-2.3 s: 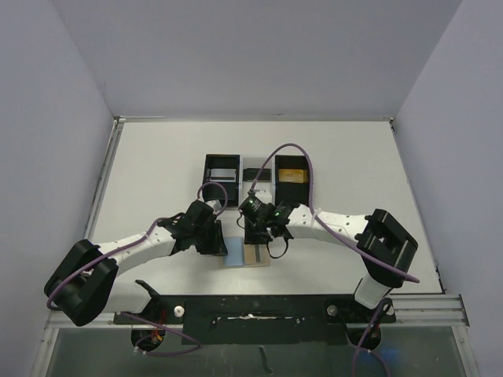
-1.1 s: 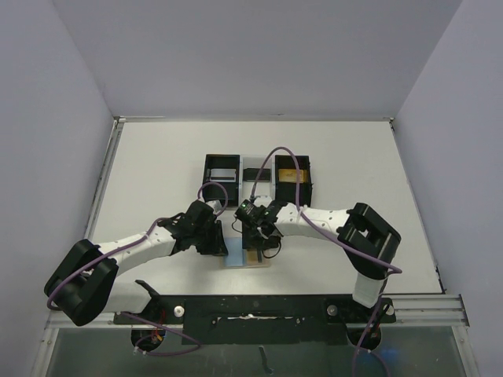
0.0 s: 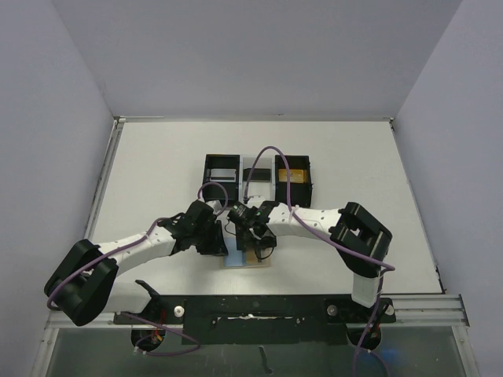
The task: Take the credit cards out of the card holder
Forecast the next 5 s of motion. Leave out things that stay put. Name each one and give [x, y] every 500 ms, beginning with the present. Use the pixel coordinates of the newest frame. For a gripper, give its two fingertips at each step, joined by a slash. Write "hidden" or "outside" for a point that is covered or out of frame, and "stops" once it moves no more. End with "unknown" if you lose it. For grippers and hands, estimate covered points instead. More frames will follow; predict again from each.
robot's right gripper: [244, 249]/[262, 247] [244, 248]/[263, 246] [247, 248]/[265, 246] [246, 248]/[261, 246] [245, 247]/[259, 245] [250, 247]/[258, 246] [253, 246]/[256, 245] [246, 247]/[252, 246] [248, 248]/[262, 246] stops

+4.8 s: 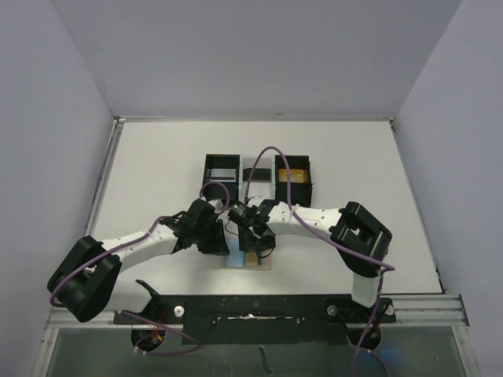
gold credit card with dark stripe: [255, 253] [255, 253] [254, 252] [251, 251] [242, 251] stops
robot's left gripper: [226, 252]/[229, 252] [226, 252]/[229, 252] [226, 252]/[229, 252] [226, 252]/[229, 252] [226, 252]/[229, 251] [218, 242]/[223, 242] [230, 246]/[235, 245] [227, 252]/[231, 252] stops
robot's right gripper: [247, 250]/[261, 249] [248, 250]/[264, 248] [253, 249]/[262, 248] [243, 247]/[257, 245] [227, 240]/[242, 239] [229, 241]/[242, 242] [240, 247]/[249, 249] [241, 248]/[248, 249] [238, 249]/[246, 250] [243, 249]/[250, 250] [244, 249]/[244, 249]

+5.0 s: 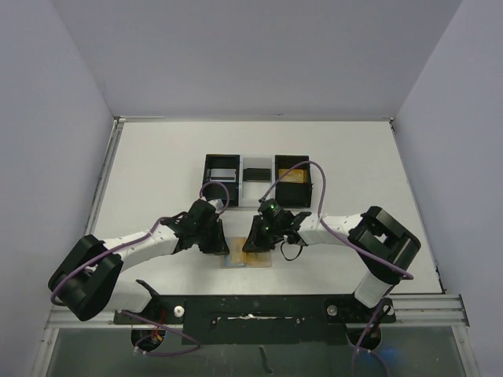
gold credit card with dark stripe: [240, 251] [242, 250] [244, 250] [244, 250] [244, 250] [248, 247] [264, 230] [281, 206] [292, 187] [292, 181] [291, 177]
robot's left gripper: [228, 252]/[229, 252] [229, 252]/[229, 252] [230, 241]/[233, 241] [237, 251]/[238, 251] [235, 252]/[235, 252] [235, 252]/[235, 252] [230, 249]/[231, 249] [252, 246]/[254, 246] [241, 251]/[243, 251] [236, 250]/[239, 250] [233, 242]/[241, 241]
robot's right gripper: [244, 249]/[245, 249] [247, 248]/[247, 249] [249, 249]/[249, 249] [249, 248]/[249, 248] [245, 247]/[247, 248] [248, 247]/[248, 247] [263, 235]/[263, 235] [300, 196]/[300, 196] [307, 188]/[307, 188] [301, 180]/[301, 180] [297, 172]/[297, 172]

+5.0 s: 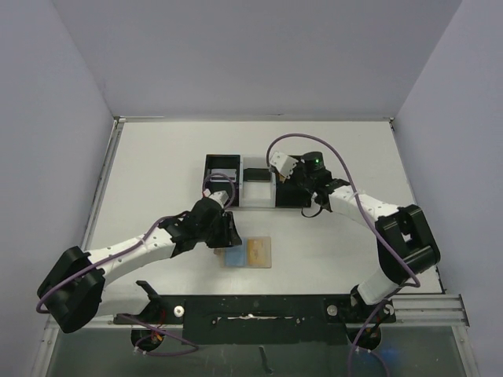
robot's right gripper: [297, 172]/[297, 172] [293, 166]/[293, 166] [289, 173]/[289, 171] [289, 175]/[290, 169] [287, 172]/[290, 163] [286, 168]/[289, 167] [290, 185]/[291, 185] [290, 184]/[292, 184] [288, 181]/[291, 182] [286, 176]/[289, 176] [289, 170]/[296, 170]

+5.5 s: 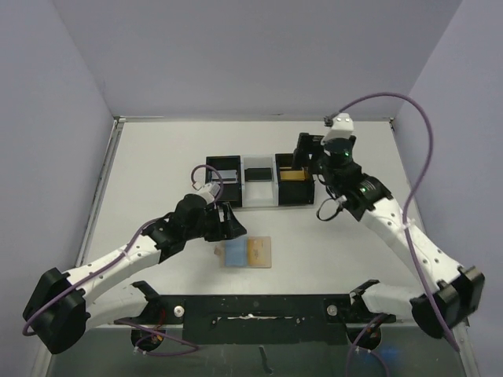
gold credit card: [256, 252] [256, 252] [256, 252] [255, 252] [250, 252] [247, 249] [245, 251] [246, 252] [246, 252] [242, 249] [240, 247]
robot's left gripper: [232, 232]/[246, 231] [230, 227]/[244, 224] [246, 242]/[253, 239] [246, 248]/[253, 246] [243, 253]/[247, 252] [240, 246]/[240, 246] [237, 252]/[237, 252] [239, 253]/[240, 252] [244, 252]/[244, 251] [240, 249]/[240, 249] [236, 247]/[236, 247]
robot's right gripper: [296, 151]/[325, 153] [287, 202]/[302, 208] [262, 238]/[266, 241] [263, 247]/[264, 248] [259, 246]/[260, 247] [259, 247]/[260, 247] [254, 241]/[255, 242] [253, 247]/[255, 248] [253, 247]/[255, 248] [254, 246]/[255, 247] [249, 239]/[252, 240]

